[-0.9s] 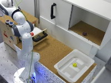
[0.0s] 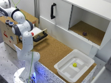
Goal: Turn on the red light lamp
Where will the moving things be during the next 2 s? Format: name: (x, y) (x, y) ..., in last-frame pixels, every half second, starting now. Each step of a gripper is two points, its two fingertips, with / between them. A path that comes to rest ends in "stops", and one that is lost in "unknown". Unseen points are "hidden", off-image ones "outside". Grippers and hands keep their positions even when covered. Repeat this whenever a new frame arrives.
gripper: (6, 15)/(5, 15) (6, 16)/(6, 16) (7, 17)/(7, 17) (8, 16)/(8, 16) (8, 12)/(8, 12)

